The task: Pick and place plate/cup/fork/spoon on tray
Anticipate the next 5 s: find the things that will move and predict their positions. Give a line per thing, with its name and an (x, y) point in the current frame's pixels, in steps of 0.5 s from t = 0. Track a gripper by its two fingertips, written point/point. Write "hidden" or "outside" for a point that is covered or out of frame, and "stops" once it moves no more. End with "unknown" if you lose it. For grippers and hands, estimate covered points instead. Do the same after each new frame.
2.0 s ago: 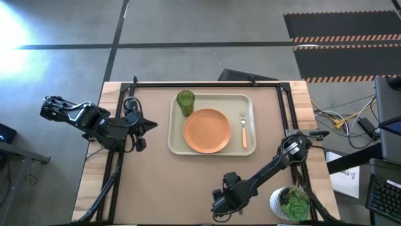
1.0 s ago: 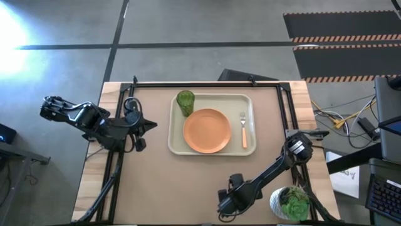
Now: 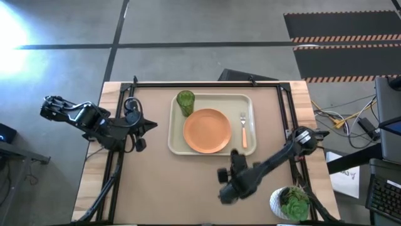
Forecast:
black spoon: (236, 167) (231, 144) (237, 135) (238, 134) (236, 129) (237, 129) stops
robot's right gripper: (237, 168)/(237, 168) (233, 144)/(233, 144) (238, 133)/(238, 133) (237, 135)/(237, 135) (234, 127)/(234, 127) (235, 129)/(235, 129) stops

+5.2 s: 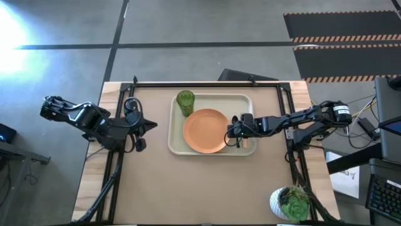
robot's right gripper: (235, 131)/(235, 131) (235, 131)/(235, 131) (233, 127)/(233, 127) (230, 126)/(230, 126) (227, 123)/(227, 123) (230, 122)/(231, 122) (233, 120)/(233, 120) (232, 121)/(232, 121) (236, 126)/(236, 126) (238, 128)/(239, 128) (240, 133)/(240, 133)

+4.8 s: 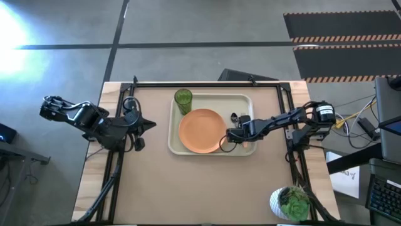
black spoon: (237, 128) (237, 128) (237, 128) (228, 127) (227, 129) (227, 129) (227, 129) (227, 129) (227, 129) (228, 130) (229, 132)
orange plate: (202, 131) (202, 131) (202, 131) (195, 129) (194, 129) (194, 129) (194, 129) (194, 129) (194, 129) (194, 133) (195, 137)
green cup: (184, 101) (184, 101) (184, 101) (177, 99) (175, 99) (175, 99) (175, 99) (175, 99) (175, 99) (175, 103) (174, 108)
fork with orange handle: (244, 130) (244, 130) (244, 130) (236, 130) stops
beige tray: (212, 124) (212, 124) (212, 124) (204, 123) (203, 124) (203, 124) (203, 124) (203, 124) (203, 124) (204, 126) (205, 130)
robot's left gripper: (156, 124)/(156, 124) (156, 124)/(156, 124) (156, 125)/(156, 125) (156, 125)/(156, 125) (155, 125)/(155, 125) (152, 127)/(152, 127) (166, 140)/(166, 140) (165, 141)/(165, 141) (166, 141)/(166, 141) (170, 151)/(170, 151) (172, 160)/(172, 160)
robot's right gripper: (240, 131)/(240, 131) (239, 134)/(239, 134) (239, 134)/(240, 134) (232, 137)/(232, 137) (229, 136)/(229, 136) (229, 126)/(229, 126) (231, 112)/(231, 112) (235, 111)/(235, 111) stops

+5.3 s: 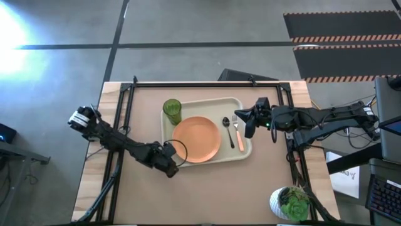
black spoon: (229, 132) (229, 132) (229, 132) (229, 132) (229, 132) (229, 132) (229, 132) (229, 132) (229, 135) (227, 142) (226, 146)
orange plate: (196, 139) (196, 139) (196, 139) (196, 139) (196, 139) (196, 139) (196, 139) (196, 139) (195, 142) (193, 148) (192, 150)
green cup: (173, 111) (173, 111) (173, 111) (173, 111) (173, 111) (173, 111) (173, 111) (173, 111) (172, 113) (170, 118) (170, 120)
fork with orange handle: (238, 133) (238, 133) (238, 133) (238, 133) (238, 133) (238, 133) (238, 133) (238, 133) (237, 136) (236, 144) (235, 148)
beige tray: (206, 132) (206, 132) (206, 132) (206, 132) (206, 132) (206, 132) (206, 132) (206, 132) (205, 134) (202, 141) (202, 144)
robot's left gripper: (172, 161)/(172, 161) (180, 148)/(180, 148) (166, 121)/(166, 121) (165, 121)/(165, 121) (165, 121)/(165, 121) (165, 121)/(165, 121) (166, 121)/(166, 121) (166, 121)/(166, 121) stops
robot's right gripper: (235, 111)/(235, 111) (241, 107)/(241, 107) (222, 108)/(222, 108) (216, 93)/(216, 93) (212, 95)/(212, 95) (219, 97)/(219, 97) (220, 94)/(220, 94) (220, 96)/(220, 96) (220, 101)/(220, 101) (217, 107)/(217, 107) (219, 112)/(219, 112)

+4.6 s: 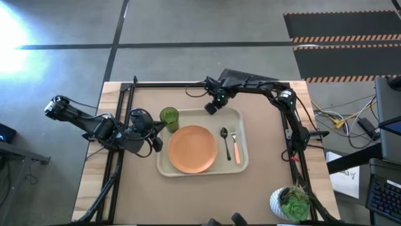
robot's left gripper: (166, 123)/(166, 123) (167, 125)/(167, 125) (166, 125)/(166, 125) (166, 127)/(166, 127) (163, 130)/(163, 130) (161, 133)/(161, 133) (159, 129)/(159, 129) stops
robot's right gripper: (218, 109)/(218, 109) (219, 112)/(219, 112) (220, 111)/(220, 111) (223, 102)/(223, 102) (220, 94)/(220, 94) (219, 127)/(219, 127) (213, 179)/(213, 179) (217, 193)/(217, 193) (223, 187)/(223, 187) (222, 183)/(222, 183) (220, 180)/(220, 180)

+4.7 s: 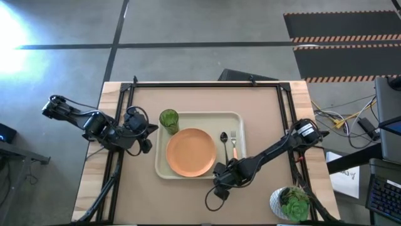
robot's left gripper: (158, 127)/(158, 127) (158, 127)/(158, 127) (138, 135)/(138, 135) (117, 126)/(117, 126) (99, 157)/(99, 157) (102, 158)/(102, 158) (102, 160)/(102, 160) (115, 169)/(115, 169) (124, 176)/(124, 176) (143, 166)/(143, 166) (147, 160)/(147, 160)
robot's right gripper: (222, 181)/(222, 181) (214, 171)/(214, 171) (229, 140)/(229, 140) (249, 118)/(249, 118) (272, 151)/(271, 151) (288, 142)/(288, 142) (282, 151)/(282, 151) (279, 154)/(279, 154) (280, 155)/(280, 155) (279, 155)/(279, 155) (266, 152)/(266, 152)

